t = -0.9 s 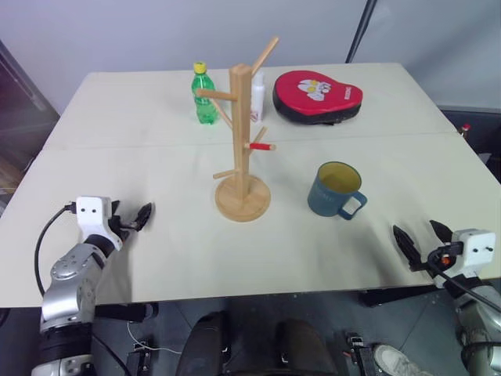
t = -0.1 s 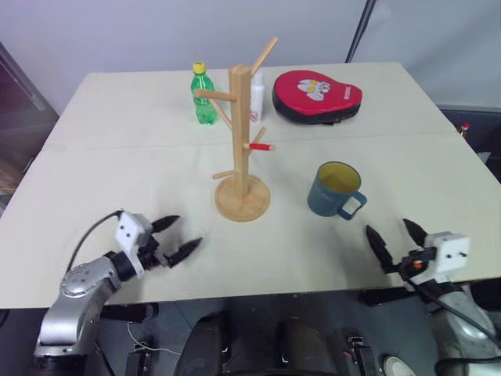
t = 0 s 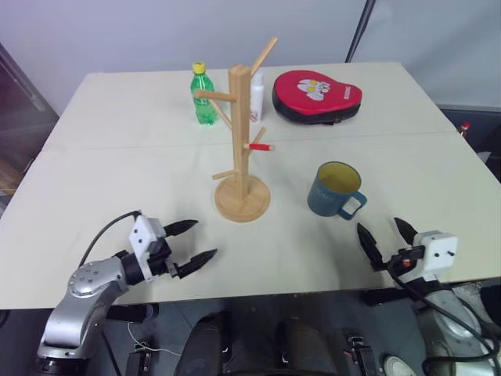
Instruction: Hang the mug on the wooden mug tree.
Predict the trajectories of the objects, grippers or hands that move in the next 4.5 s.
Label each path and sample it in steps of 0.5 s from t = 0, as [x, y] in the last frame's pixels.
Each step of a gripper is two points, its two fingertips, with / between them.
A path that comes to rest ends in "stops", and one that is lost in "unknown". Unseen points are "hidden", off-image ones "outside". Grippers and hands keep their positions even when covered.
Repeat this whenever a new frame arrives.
blue mug with yellow interior: [336, 190] [336, 190] [337, 189] [328, 187] [305, 183] [281, 179] [269, 176] [258, 176] stops
left gripper: [198, 222]/[217, 249] [225, 218]/[241, 254] [238, 213]/[253, 253] [234, 208]/[250, 246] [219, 198]/[237, 234] [204, 188]/[223, 221] [193, 172]/[214, 204] [196, 165]/[217, 198] [191, 156]/[215, 185] [145, 179]/[175, 188]
right gripper: [358, 222]/[394, 218] [349, 216]/[386, 211] [348, 207]/[386, 205] [341, 196]/[374, 194] [321, 177]/[340, 173] [301, 157]/[306, 152] [287, 150]/[290, 143] [271, 149]/[274, 144] [281, 148]/[315, 136] [323, 179]/[353, 167]

